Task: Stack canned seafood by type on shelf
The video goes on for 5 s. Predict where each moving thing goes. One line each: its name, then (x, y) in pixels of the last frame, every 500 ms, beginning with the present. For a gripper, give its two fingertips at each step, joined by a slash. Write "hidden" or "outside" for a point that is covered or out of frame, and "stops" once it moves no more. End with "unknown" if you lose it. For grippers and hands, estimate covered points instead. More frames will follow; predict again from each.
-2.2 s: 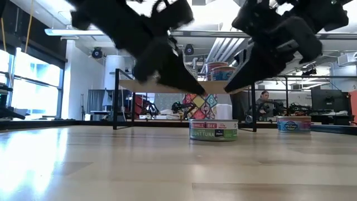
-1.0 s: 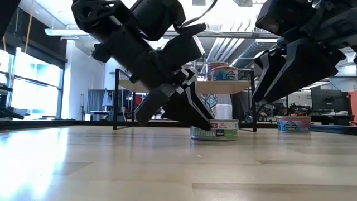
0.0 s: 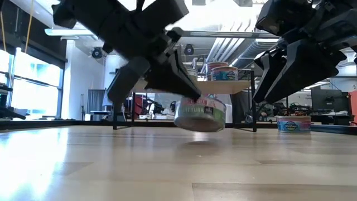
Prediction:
green Bumble Bee tuna can: (200, 114) (200, 131) (203, 131) (206, 130) (208, 126) (211, 122) (212, 123) (211, 130) (203, 131) (192, 131) (185, 127)
robot's left gripper: (199, 95)/(199, 95) (203, 86)/(203, 86) (205, 109)/(199, 118) (202, 139)/(200, 144) (205, 134)/(205, 134) (204, 121)/(204, 121) (205, 101)/(205, 101) (201, 95)/(201, 95) (175, 126)/(175, 126) (191, 138)/(191, 138) (180, 113)/(180, 113)
robot's right gripper: (267, 102)/(256, 101) (268, 103)/(257, 102) (268, 103)/(257, 102) (268, 103)/(258, 103) (268, 103)/(258, 103) (268, 104)/(258, 103) (265, 103)/(255, 102) (247, 101)/(240, 99) (244, 125)/(230, 122) (211, 142)/(201, 136) (213, 145)/(205, 139)

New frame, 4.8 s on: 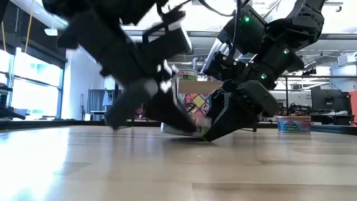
green Bumble Bee tuna can: (186, 126) (182, 130) (182, 130) (189, 131) (184, 131) (187, 132) (194, 131) (194, 129) (195, 124) (195, 126) (195, 130)
robot's left gripper: (195, 130)/(195, 130) (144, 109)/(144, 109) (160, 117)/(153, 130) (172, 123)/(163, 136) (184, 104)/(176, 117) (174, 126)/(166, 134) (181, 128)/(181, 128) (184, 116)/(184, 116) (186, 104)/(186, 104) (187, 103)/(187, 103) (191, 106)/(191, 106)
robot's right gripper: (208, 141)/(199, 135) (211, 143)/(203, 138) (212, 143)/(203, 138) (212, 143)/(204, 138) (218, 126)/(217, 121) (221, 129)/(214, 125) (259, 103)/(250, 97) (262, 87)/(253, 83) (259, 89)/(251, 84) (224, 122)/(209, 100) (213, 132)/(203, 109)

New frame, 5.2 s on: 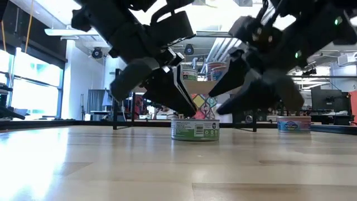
green Bumble Bee tuna can: (195, 130) (200, 130) (206, 130) (205, 122) (205, 118) (196, 103) (191, 82) (185, 61) stops
robot's left gripper: (194, 112)/(193, 114) (196, 129)/(190, 139) (198, 126)/(197, 126) (204, 107)/(204, 107) (206, 103)/(206, 103) (169, 80)/(169, 80) (115, 95)/(115, 95) (100, 83)/(100, 83) stops
robot's right gripper: (217, 113)/(209, 97) (228, 108)/(216, 97) (249, 119)/(225, 102) (237, 126)/(217, 105) (215, 131)/(208, 110) (213, 120)/(210, 111) (195, 56)/(195, 51) (189, 63)/(189, 58) (188, 65)/(187, 56) (192, 64)/(190, 55) (197, 67)/(193, 57)

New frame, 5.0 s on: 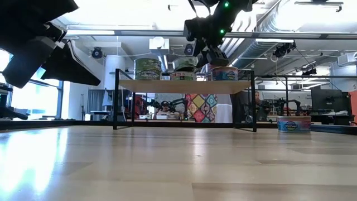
green Bumble Bee tuna can: (185, 64) (184, 65) (184, 88) (184, 122) (183, 128) (186, 128) (188, 128) (193, 124) (199, 100) (184, 53) (183, 63)
robot's left gripper: (99, 82)/(99, 82) (100, 82)/(100, 82) (100, 82)/(100, 82) (104, 84)/(104, 84) (139, 111)/(139, 111) (159, 131)/(159, 134) (172, 130)/(173, 134) (170, 130)/(171, 134) (139, 130)/(139, 134) (138, 116)/(139, 120) (139, 115)/(139, 119)
robot's right gripper: (197, 67)/(193, 57) (196, 60)/(192, 48) (193, 53)/(190, 42) (209, 53)/(197, 54) (230, 126)/(221, 122) (211, 130)/(205, 123) (196, 141)/(189, 134) (201, 137)/(194, 135) (207, 92)/(204, 96) (183, 47)/(191, 49) (182, 63)/(191, 64)

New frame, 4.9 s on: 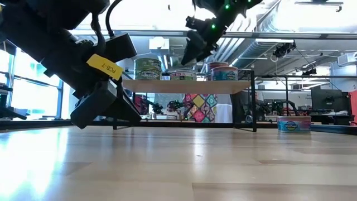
green Bumble Bee tuna can: (183, 63) (185, 64) (189, 66) (199, 70) (205, 73) (206, 74) (206, 74) (205, 73) (205, 72) (199, 58) (180, 55)
robot's right gripper: (182, 63)/(191, 63) (182, 63)/(193, 64) (189, 59)/(197, 62) (188, 57)/(196, 60) (194, 55)/(197, 54) (209, 54)/(202, 53) (212, 78)/(206, 62) (209, 83)/(204, 71) (208, 78)/(205, 70) (204, 58)/(201, 51) (183, 52)/(182, 47)

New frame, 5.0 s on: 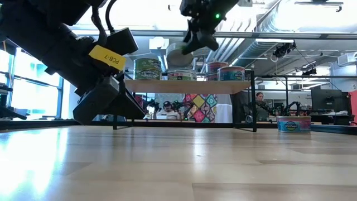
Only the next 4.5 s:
green Bumble Bee tuna can: (180, 55) (180, 63) (180, 63) (181, 64) (180, 66) stops
robot's left gripper: (142, 112)/(143, 116) (143, 112)/(144, 116) (143, 112)/(144, 116) (144, 111)/(145, 115) (144, 111)/(145, 115) (145, 108)/(146, 112) (145, 107)/(146, 110) (149, 104)/(150, 107) stops
robot's right gripper: (183, 52)/(182, 47) (183, 62)/(182, 57) (183, 64)/(182, 55) (189, 63)/(188, 55) (187, 51)/(191, 45) (180, 60)/(184, 59) (182, 71)/(183, 70) (180, 71)/(180, 71) (179, 62)/(179, 62) (171, 62)/(171, 62)

